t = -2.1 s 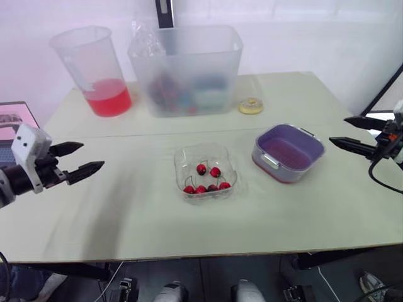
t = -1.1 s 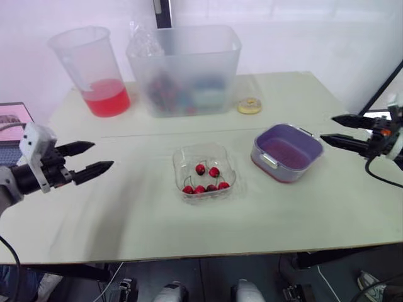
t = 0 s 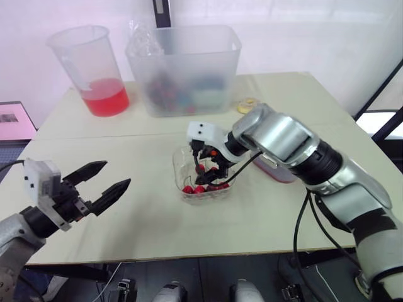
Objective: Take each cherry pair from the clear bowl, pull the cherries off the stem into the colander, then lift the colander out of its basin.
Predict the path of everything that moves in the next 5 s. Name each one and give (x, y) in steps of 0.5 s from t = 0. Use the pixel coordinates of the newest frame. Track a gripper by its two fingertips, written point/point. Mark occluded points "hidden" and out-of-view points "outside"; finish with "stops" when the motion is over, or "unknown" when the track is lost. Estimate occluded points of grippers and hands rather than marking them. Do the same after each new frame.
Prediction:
left gripper: (107, 162)/(131, 179) (119, 164)/(141, 185) (124, 165)/(146, 186) (127, 167)/(149, 189) (129, 164)/(151, 186) (129, 154)/(149, 175) (135, 154)/(153, 175) (139, 157)/(157, 179) (140, 158)/(159, 179) (144, 159)/(163, 180) (147, 160)/(165, 181)
right gripper: (200, 157)/(195, 182) (205, 160)/(199, 176) (207, 164)/(203, 176) (210, 166)/(207, 177) (209, 164)/(206, 173) (207, 157)/(203, 162) (206, 161)/(202, 167) (213, 164)/(209, 171) (211, 164)/(207, 172) (205, 164)/(199, 175) (208, 162)/(205, 175)

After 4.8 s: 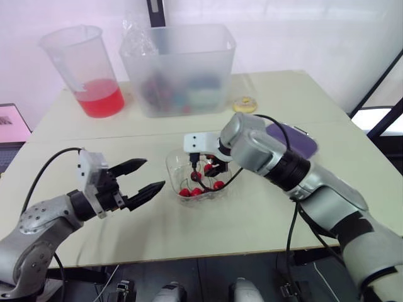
red cherry: (209, 169) (209, 169) (209, 169) (208, 169) (200, 142) (190, 101) (180, 104) (177, 105) (178, 106) (178, 108) (182, 126)
red cherry: (196, 176) (196, 176) (196, 176) (195, 177) (183, 151) (178, 115) (170, 121) (168, 123) (168, 122) (166, 121) (166, 135)
green forked cherry stem: (200, 166) (200, 165) (200, 165) (198, 167) (189, 137) (179, 95) (171, 100) (168, 102) (170, 101) (170, 100) (175, 114)
left gripper: (147, 160)/(166, 181) (147, 159)/(165, 180) (147, 159)/(166, 180) (147, 158)/(166, 179) (140, 132)/(158, 146) (150, 92)/(154, 93) (163, 87)/(168, 87) (172, 85)/(177, 85) (172, 89)/(174, 90) (171, 89)/(173, 89) (181, 105)/(182, 106)
right gripper: (208, 161)/(205, 175) (208, 164)/(205, 175) (208, 164)/(207, 176) (207, 165)/(207, 174) (198, 138)/(199, 146) (187, 96)/(189, 106) (178, 99)/(180, 109) (175, 100)/(177, 111) (176, 100)/(178, 112) (176, 97)/(175, 125) (198, 104)/(196, 125)

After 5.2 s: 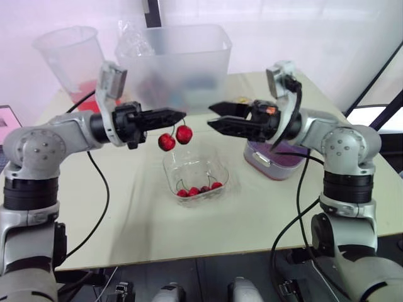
red cherry: (184, 135) (193, 138) (195, 141) (197, 146) (214, 149) (247, 141) (266, 140) (265, 149) stops
red cherry: (166, 142) (176, 146) (178, 149) (180, 152) (179, 152) (176, 146) (175, 142) (176, 139) (180, 136) (183, 133) (184, 133)
green forked cherry stem: (178, 121) (188, 126) (192, 129) (193, 132) (193, 135) (189, 130) (187, 126) (188, 124) (192, 120) (196, 117) (197, 117)
left gripper: (185, 113)/(186, 115) (195, 118)/(196, 120) (199, 122)/(200, 123) (201, 125)/(202, 126) (202, 125)/(204, 127) (198, 118)/(199, 119) (196, 112)/(197, 113) (197, 108)/(198, 110) (200, 104)/(201, 105) (204, 101)/(206, 103) (206, 101)/(207, 103)
right gripper: (208, 108)/(207, 123) (194, 131)/(186, 148) (192, 134)/(183, 145) (193, 142)/(187, 149) (209, 146)/(204, 152) (242, 138)/(237, 144) (261, 128)/(257, 135) (260, 115)/(257, 126) (221, 125)/(221, 136) (185, 131)/(183, 138) (178, 129)/(174, 134)

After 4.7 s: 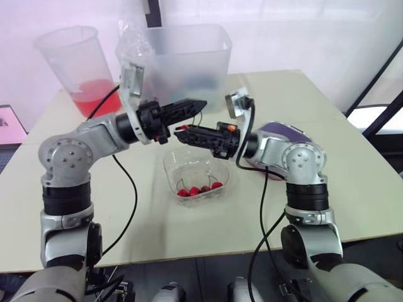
red cherry: (265, 150) (265, 148) (265, 147) (265, 146) (266, 145) (269, 144) (273, 143) (270, 143) (271, 143) (270, 143) (267, 142)
red cherry: (184, 133) (184, 133) (202, 132) (245, 129) (272, 131) (274, 141) (277, 151) (274, 150) (275, 149) (275, 147) (274, 143)
green forked cherry stem: (197, 117) (197, 117) (195, 118) (189, 120) (174, 136) (143, 172) (113, 208) (111, 205) (108, 204) (106, 203) (104, 203)
left gripper: (206, 101)/(207, 103) (206, 101)/(207, 103) (204, 101)/(205, 103) (199, 102)/(200, 103) (184, 117)/(185, 119) (153, 156)/(154, 157) (123, 194)/(123, 196) (119, 193)/(120, 194) (111, 167)/(123, 180) (118, 158)/(134, 181) (133, 172)/(147, 198)
right gripper: (178, 128)/(174, 133) (178, 130)/(174, 134) (196, 129)/(191, 133) (240, 126)/(235, 131) (262, 122)/(258, 131) (251, 117)/(248, 133) (239, 111)/(239, 135) (237, 119)/(236, 143) (237, 135)/(238, 159) (217, 147)/(223, 172) (187, 160)/(197, 183)

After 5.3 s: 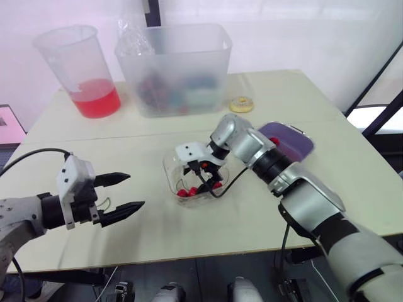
red cherry: (193, 191) (193, 181) (192, 172) (191, 162) (189, 139) (187, 131) (187, 140) (188, 144) (185, 141) (190, 140) (197, 141)
red cherry: (182, 193) (180, 184) (179, 175) (177, 165) (174, 141) (172, 134) (172, 145) (173, 149) (171, 147) (174, 147) (179, 148)
green forked cherry stem: (181, 184) (180, 174) (179, 163) (178, 152) (176, 126) (175, 118) (173, 130) (172, 134) (169, 132) (172, 130) (177, 131)
left gripper: (131, 176)/(145, 202) (130, 170)/(145, 194) (129, 164)/(145, 186) (128, 158)/(145, 179) (145, 121)/(162, 130) (161, 105)/(178, 109) (175, 117)/(187, 122) (181, 122)/(185, 125) (179, 121)/(180, 123) (185, 119)/(186, 120) (191, 119)/(193, 120)
right gripper: (184, 174)/(196, 193) (186, 168)/(195, 184) (188, 161)/(193, 176) (190, 155)/(192, 167) (188, 132)/(189, 146) (185, 124)/(187, 138) (184, 133)/(187, 147) (185, 137)/(188, 151) (202, 131)/(206, 157) (207, 125)/(212, 149) (203, 126)/(204, 144)

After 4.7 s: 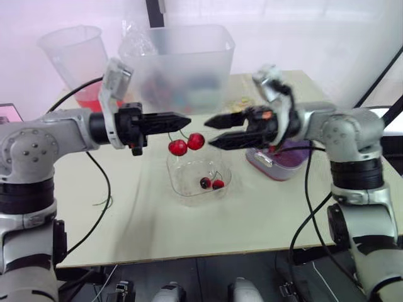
red cherry: (196, 141) (198, 141) (201, 142) (202, 143) (202, 147) (227, 140) (254, 142) (272, 153) stops
red cherry: (178, 148) (180, 147) (181, 147) (183, 147) (183, 148) (184, 148) (186, 148) (189, 144) (190, 138) stops
green forked cherry stem: (176, 131) (178, 131) (180, 131) (182, 131) (183, 132) (185, 133) (188, 133) (190, 129) (191, 123) stops
left gripper: (190, 119)/(191, 120) (192, 118)/(194, 120) (195, 118)/(196, 119) (196, 118)/(198, 119) (198, 118)/(199, 120) (198, 119)/(199, 121) (199, 120)/(200, 121) (200, 116)/(201, 117) (200, 108)/(201, 109) stops
right gripper: (204, 124)/(208, 143) (202, 128)/(202, 145) (199, 131)/(197, 146) (198, 134)/(194, 148) (200, 137)/(194, 150) (225, 133)/(220, 143) (252, 134)/(247, 143) (260, 131)/(254, 144) (223, 121)/(219, 138) (191, 128)/(183, 143) (188, 131)/(177, 142)

